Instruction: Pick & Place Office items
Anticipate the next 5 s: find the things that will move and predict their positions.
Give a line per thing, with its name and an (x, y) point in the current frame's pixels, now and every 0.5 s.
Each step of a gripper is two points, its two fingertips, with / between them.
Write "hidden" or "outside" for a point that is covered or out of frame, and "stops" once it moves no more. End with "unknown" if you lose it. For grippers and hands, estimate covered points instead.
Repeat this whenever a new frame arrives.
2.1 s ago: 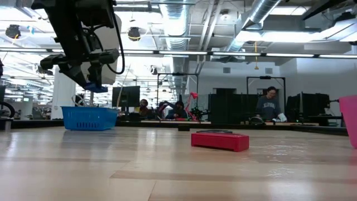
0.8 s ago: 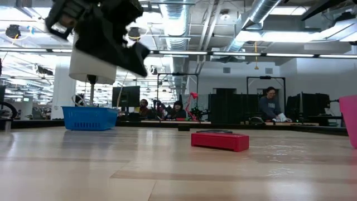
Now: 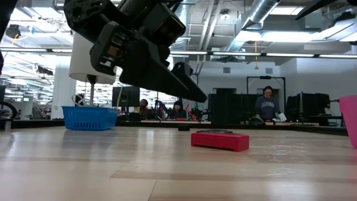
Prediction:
red eraser: (220, 141) (220, 141) (220, 141) (220, 141) (219, 142) (218, 142) (217, 142) (217, 142) (217, 142) (216, 140) (175, 111)
black eraser: (214, 136) (214, 136) (215, 136) (215, 136) (214, 136) (210, 135) (200, 135) stops
robot's left gripper: (204, 97)/(185, 91) (208, 114)/(189, 113) (214, 125)/(197, 127) (222, 135)/(208, 139) (215, 144)/(200, 147) (201, 146)/(186, 149) (201, 111)/(187, 110) (210, 121)/(192, 119) (222, 142)/(209, 142) (220, 143)/(214, 142) (214, 57)/(218, 51)

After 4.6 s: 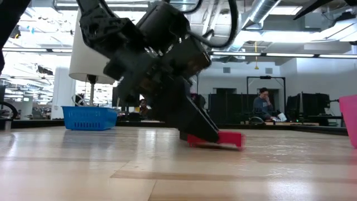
red eraser: (216, 139) (165, 104) (124, 77) hidden hidden hidden hidden hidden hidden hidden hidden
robot's left gripper: (221, 139)/(215, 137) (195, 61)/(200, 56) (113, 83)/(121, 79) (90, 95)/(100, 91) (89, 100)/(100, 96) (94, 98)/(107, 92) (133, 61)/(132, 48) (156, 87)/(153, 77) (176, 110)/(187, 105) (177, 121)/(188, 118) (191, 142)/(207, 144)
robot's right gripper: (277, 2)/(293, 19) (277, 3)/(293, 19) (276, 3)/(291, 19) (277, 5)/(292, 21) (276, 6)/(292, 21) (276, 6)/(291, 21) (277, 7)/(292, 22) (276, 6)/(292, 22) (276, 6)/(292, 21) (278, 7)/(294, 22) (284, 5)/(300, 21)

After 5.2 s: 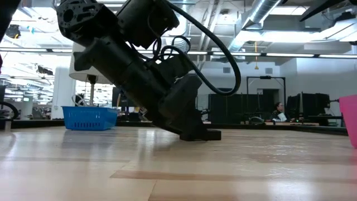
black eraser: (200, 135) (159, 114) (117, 94) hidden hidden hidden hidden hidden hidden hidden hidden
robot's left gripper: (188, 142)/(201, 144) (180, 123)/(188, 123) (117, 85)/(125, 87) (74, 102)/(85, 100) (77, 109)/(89, 108) (81, 108)/(97, 105) (114, 75)/(123, 65) (112, 54)/(118, 44) (109, 45)/(114, 35) (109, 40)/(114, 29) (109, 40)/(114, 29)
robot's right gripper: (284, 5)/(300, 21) (283, 5)/(299, 21) (280, 4)/(295, 20) (280, 4)/(295, 20) (278, 6)/(293, 21) (275, 8)/(290, 23) (231, 26)/(248, 39) (191, 78)/(208, 87) (171, 113)/(188, 117) (176, 124)/(193, 127) (178, 125)/(195, 128)

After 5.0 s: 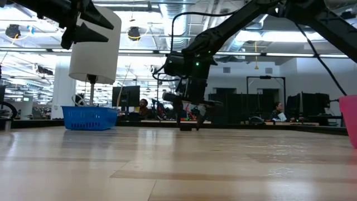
black eraser: (186, 128) (188, 128) (186, 128) (171, 103) (150, 15) (127, 1) (126, 0) (123, 0) (120, 2) (100, 26) (81, 59)
robot's left gripper: (109, 40)/(114, 29) (109, 40)/(114, 28) (110, 39)/(114, 27) (108, 35)/(107, 23) (123, 21)/(115, 9) outside outside outside outside (95, 23)/(93, 21) (70, 70)/(71, 69)
robot's right gripper: (178, 125)/(195, 128) (178, 127)/(195, 129) (182, 128)/(190, 130) (170, 101)/(179, 106) (157, 5)/(165, 21) outside outside outside outside outside/(148, 18) (170, 10)/(187, 34)

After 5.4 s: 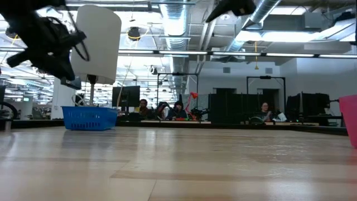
black eraser: (71, 83) (91, 93) (93, 102) hidden hidden hidden hidden hidden hidden hidden hidden
robot's left gripper: (69, 81)/(73, 79) (90, 91)/(93, 90) (91, 101)/(94, 101) (91, 97)/(99, 96) (98, 19)/(97, 8) outside (95, 21)/(91, 15) (89, 36)/(86, 33) (91, 59)/(91, 58) (89, 89)/(89, 89) (92, 90)/(92, 90)
robot's right gripper: (189, 1)/(206, 22) outside/(212, 2) outside outside outside outside outside outside outside outside outside

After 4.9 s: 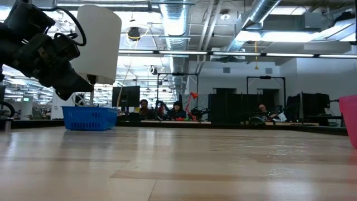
robot's right gripper: outside outside (252, 21)/(249, 38) (294, 32)/(278, 50) (293, 38)/(279, 53) stops

